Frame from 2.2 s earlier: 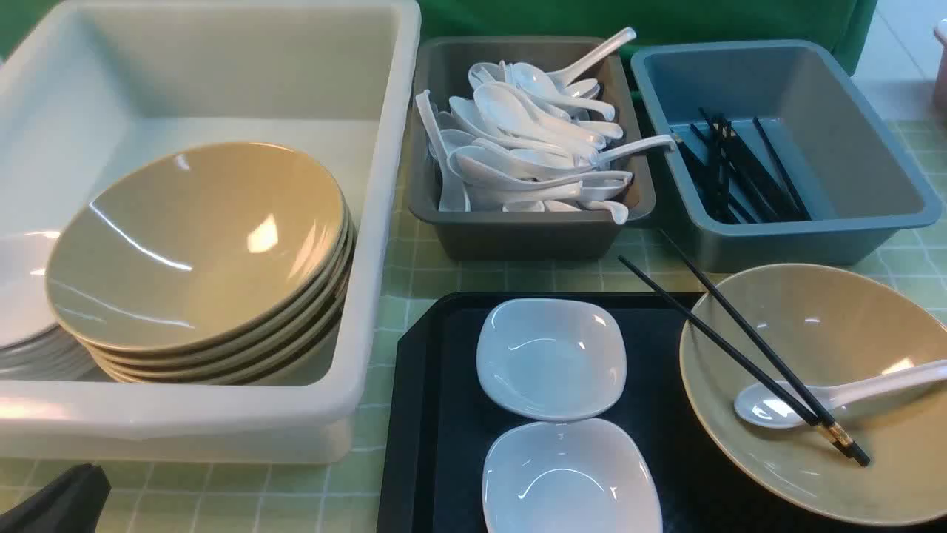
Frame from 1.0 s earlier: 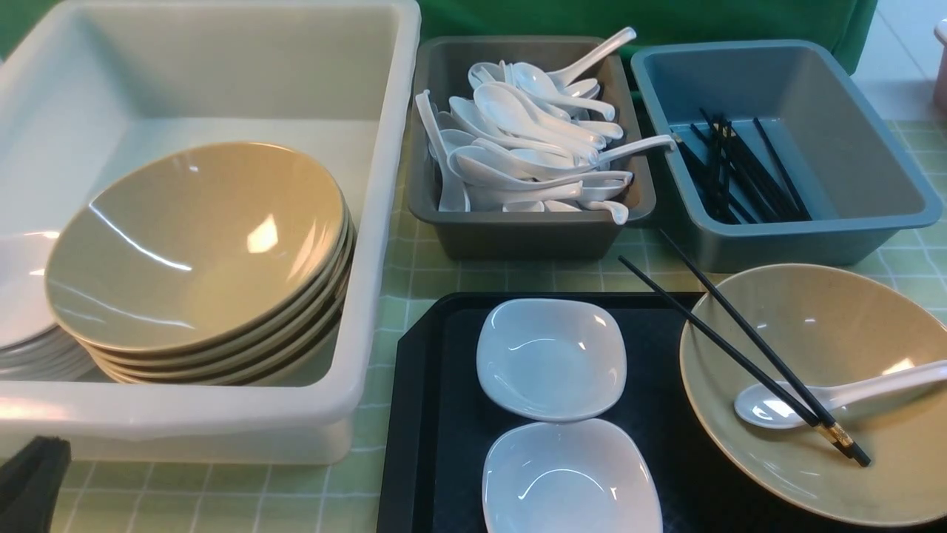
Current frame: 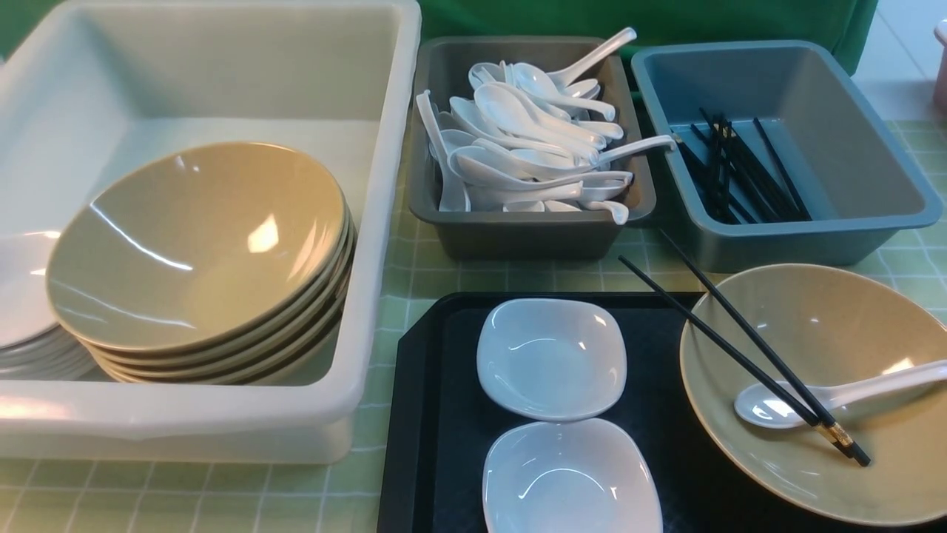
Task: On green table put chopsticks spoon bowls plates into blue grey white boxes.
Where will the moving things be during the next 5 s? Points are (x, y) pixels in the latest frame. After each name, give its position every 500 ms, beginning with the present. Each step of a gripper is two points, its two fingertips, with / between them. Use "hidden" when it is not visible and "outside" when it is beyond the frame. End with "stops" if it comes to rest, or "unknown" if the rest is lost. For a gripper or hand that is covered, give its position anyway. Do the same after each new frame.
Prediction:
black chopstick with gold band: (758, 343) (758, 343) (758, 343) (758, 343) (778, 329) (800, 113) (738, 127) (718, 169) stops
black chopstick with gold band: (744, 360) (744, 360) (744, 360) (744, 360) (749, 346) (749, 346) (749, 346) (749, 346) (749, 346) (752, 304) (761, 198)
robot's left gripper: outside (90, 285)/(90, 285) (320, 308)/(320, 308) (347, 279)/(347, 279) (342, 270)/(342, 270) (340, 252)/(340, 252) (472, 234)/(472, 234) (437, 218)/(437, 218) (411, 270)/(411, 270) (417, 279)/(417, 279) (419, 265)/(419, 265)
robot's right gripper: outside outside (817, 373)/(858, 342) (735, 355)/(769, 326) (751, 290)/(756, 286) (793, 78)/(799, 76) (744, 109)/(755, 110) (785, 60)/(828, 48) (780, 352)/(809, 320) (758, 363)/(765, 355) (747, 279)/(751, 275)

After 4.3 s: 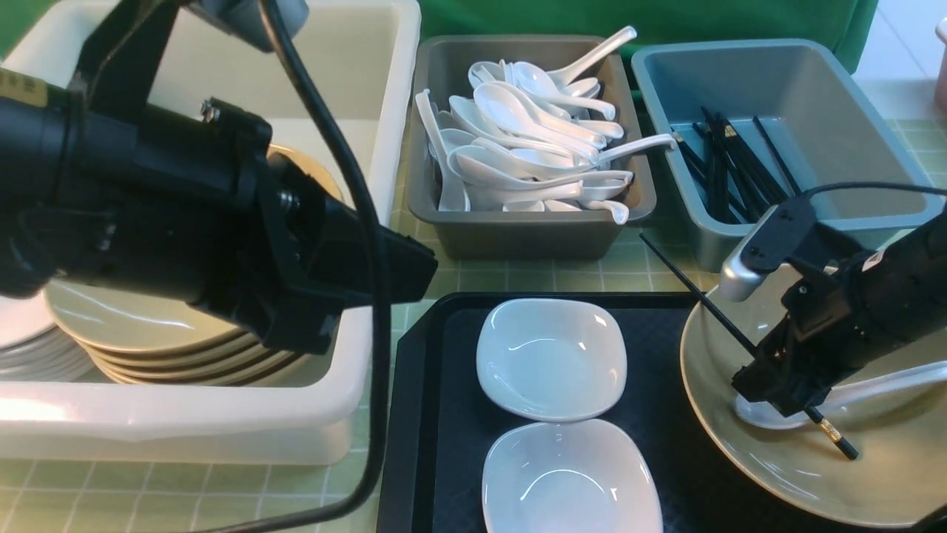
black chopstick with gold band: (749, 346) (757, 240) (766, 134) (757, 138) (749, 169) stops
white soup spoon: (834, 395) (834, 395) (834, 395) (834, 395) (834, 395) (834, 395) (834, 392) (738, 286) (577, 114) (527, 118) (527, 118)
robot's left gripper: (414, 272)/(414, 272) (418, 276)/(418, 276) (422, 238)/(422, 238) (422, 240)/(422, 240) (370, 300)/(370, 300) (322, 347)/(322, 347) (312, 352)/(312, 352) (311, 320)/(311, 320) (318, 267)/(318, 267) (323, 295)/(323, 295) (365, 272)/(365, 272)
robot's right gripper: (751, 370)/(774, 344) (756, 349)/(759, 345) (779, 80)/(784, 78) (745, 134)/(767, 133) (814, 187)/(827, 149) (861, 372)/(852, 316) (855, 397)/(849, 373) (786, 260)/(787, 244) (562, 57)/(572, 53) (534, 64)/(569, 46) outside

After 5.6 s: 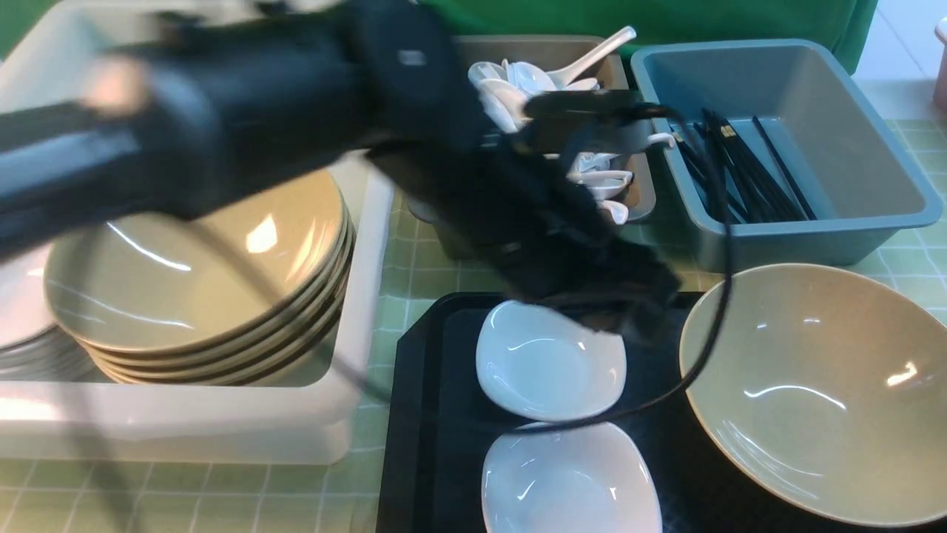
large tan bowl: (840, 394) (837, 402) (779, 309) (546, 148) (160, 132) (163, 218) (171, 224) (180, 230) stops
small white square dish: (550, 358) (550, 358) (550, 358) (550, 358) (550, 358) (550, 358) (550, 358) (550, 358) (550, 358) (553, 359) (514, 290)
robot's left gripper: (606, 322)/(648, 339) (689, 338)/(726, 348) (672, 285)/(674, 285) (349, 80)/(351, 79) (18, 186)/(20, 184) (24, 253)/(26, 251) outside/(44, 281) outside/(94, 125) (509, 304)/(575, 307) (469, 345)/(524, 358) (502, 339)/(503, 339)
robot's right gripper: outside outside outside (779, 181)/(782, 174) (562, 268)/(565, 258) (561, 257)/(565, 243) (562, 261)/(566, 246) (729, 237)/(735, 218) (778, 305)/(784, 283) (780, 318)/(787, 293) (781, 318)/(787, 291)

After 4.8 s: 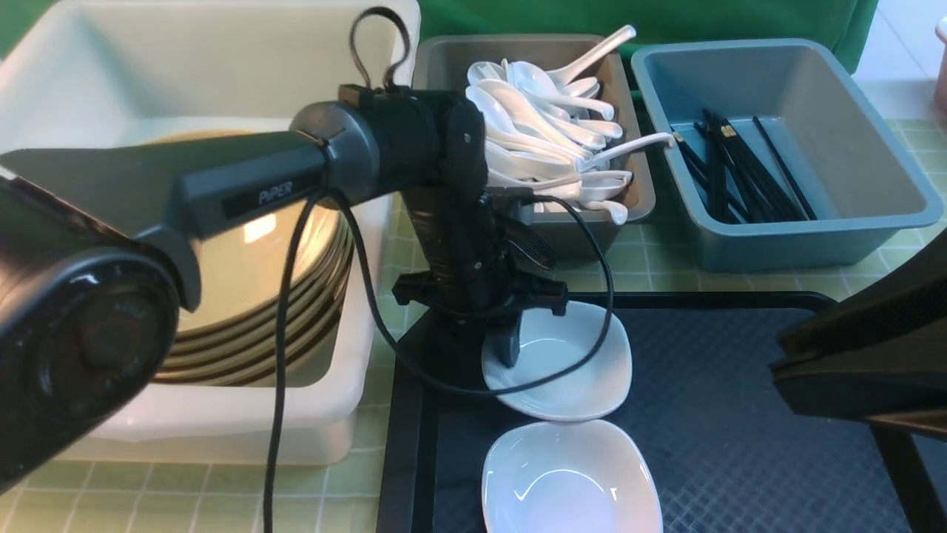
small white square dish: (556, 360) (451, 186) (317, 118) (141, 211) (0, 284) (0, 287) (0, 289) hidden hidden (0, 289) (0, 289)
small white square dish: (571, 492) (568, 492) (567, 493) (567, 493) (567, 493) (567, 493) (567, 493) (567, 493) (555, 483) (570, 327) (159, 163)
robot's left gripper: (495, 360)/(509, 362) (511, 237)/(513, 237) outside outside outside outside (211, 191)/(288, 205) (529, 391)/(543, 440) (533, 457)/(539, 479) (522, 295)/(524, 296) (31, 110)/(33, 110)
robot's right gripper: (781, 319)/(788, 292) (771, 275)/(780, 248) (665, 190)/(667, 182) (544, 195)/(545, 191) (544, 195)/(545, 191) (559, 208)/(560, 202) (783, 268)/(784, 256) (930, 317)/(931, 299) (938, 332)/(939, 311) (870, 227)/(875, 208) (515, 145)/(515, 141)

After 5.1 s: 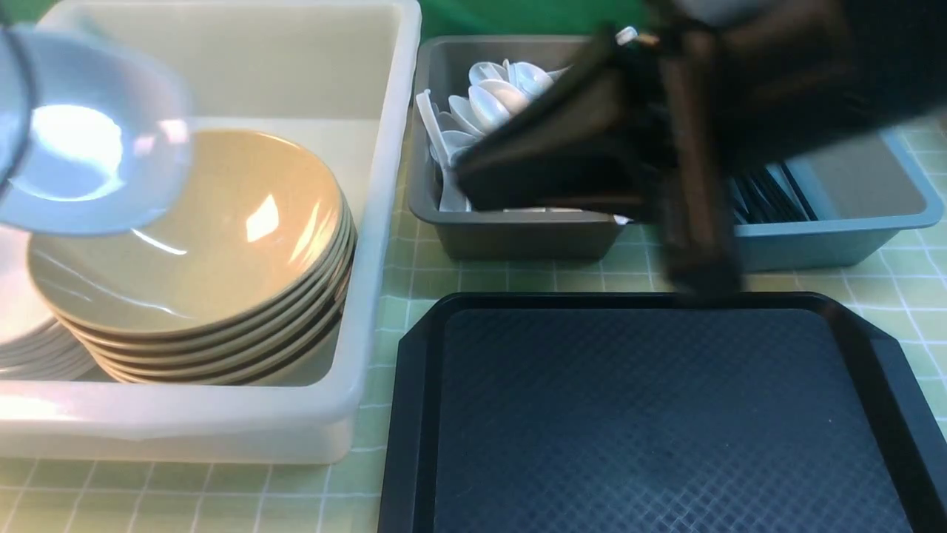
small white square dish: (77, 130) (0, 234) (0, 277) stops
robot's left gripper: outside outside outside outside (138, 132)/(176, 128) (126, 268)/(126, 268) (44, 447)/(44, 447) outside outside (61, 483)/(61, 483) (75, 484)/(75, 484)
robot's right gripper: (465, 120)/(466, 116) (395, 215)/(396, 211) (396, 221)/(397, 217) (471, 182)/(473, 177) (909, 124)/(917, 123) outside outside outside stops

